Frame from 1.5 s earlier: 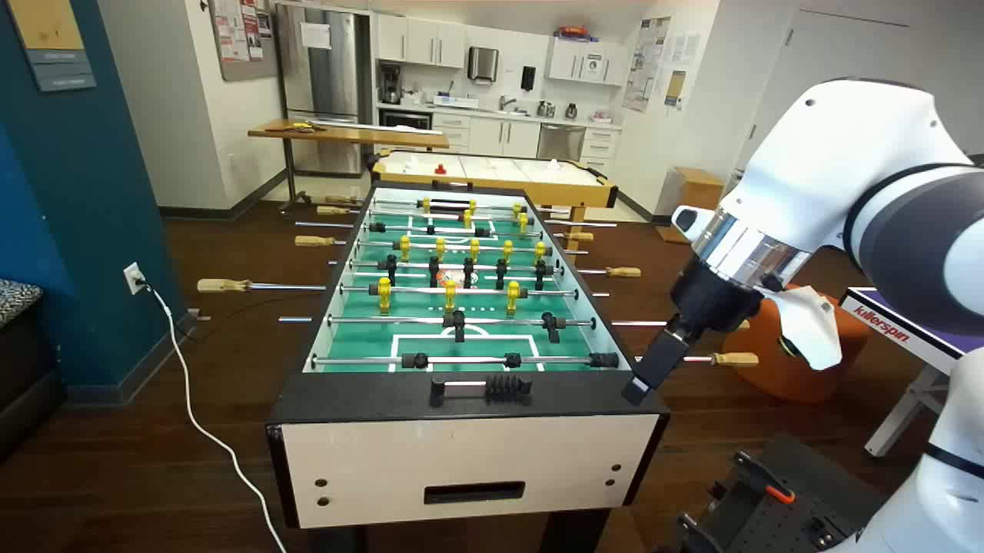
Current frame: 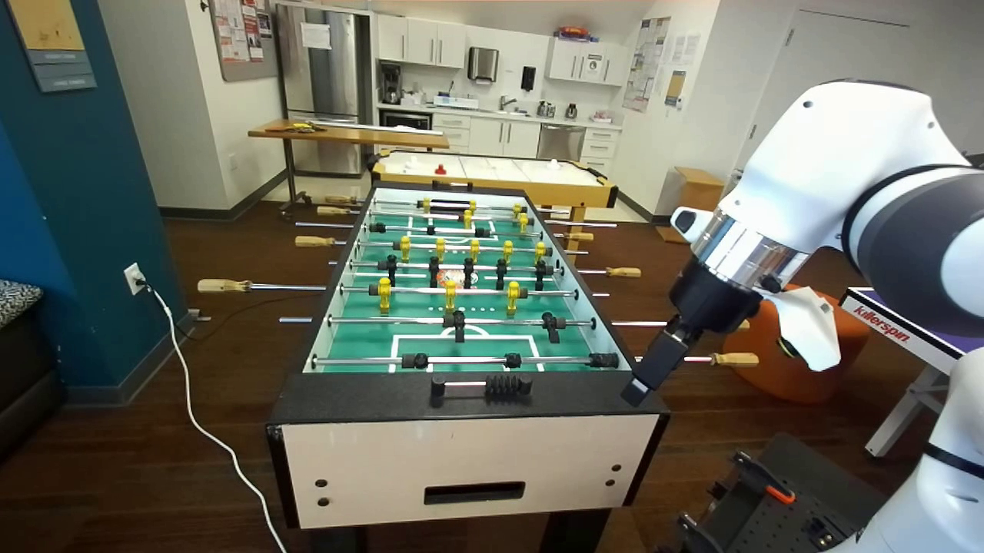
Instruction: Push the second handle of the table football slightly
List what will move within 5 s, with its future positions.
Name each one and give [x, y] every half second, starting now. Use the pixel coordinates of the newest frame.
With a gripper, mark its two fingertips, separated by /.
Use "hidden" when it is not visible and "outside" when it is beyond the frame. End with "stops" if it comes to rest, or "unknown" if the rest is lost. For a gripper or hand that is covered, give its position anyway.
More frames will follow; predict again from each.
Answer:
gripper: [651, 368]/[629, 398] [652, 341]/[620, 356] [679, 299]/[637, 294] [688, 297]/[644, 289] [700, 296]/[654, 281] [727, 292]/[684, 267] [727, 290]/[686, 263] [750, 270]/[716, 242] [754, 287]/[731, 262] [753, 306]/[735, 283] [752, 306]/[735, 284]

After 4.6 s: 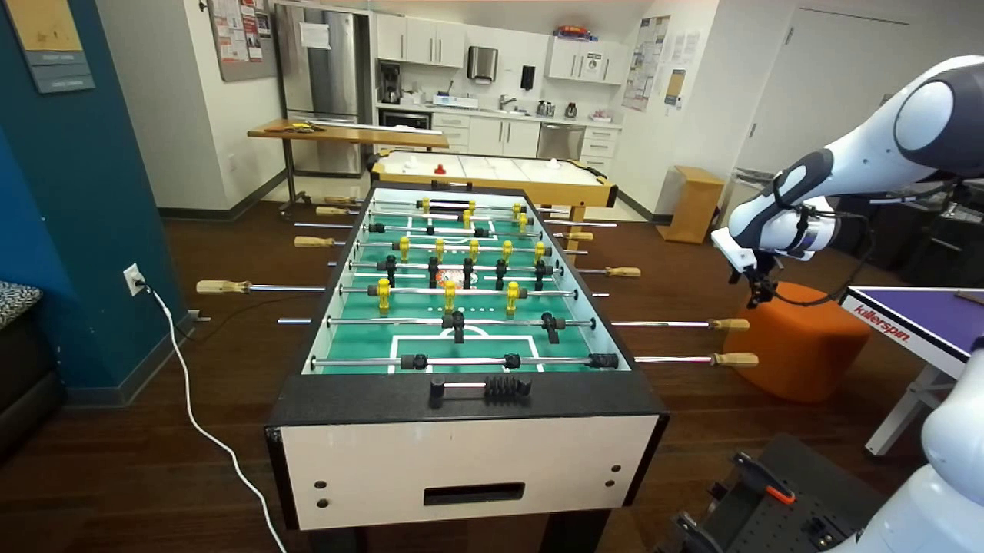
foosball rod with wooden handle and two black players: [515, 323] [515, 323] [515, 323] [515, 323] [515, 323] [515, 323] [515, 323] [514, 323] [501, 323] [471, 323] [441, 323]
gripper: [752, 305]/[734, 283] [752, 308]/[734, 286] [753, 314]/[735, 294] [747, 327]/[728, 307] [741, 333]/[721, 314] [739, 336]/[719, 317] [733, 336]/[719, 323] [726, 330]/[719, 323] [719, 330]/[712, 323] [691, 329]/[684, 322] [665, 329]/[658, 321]

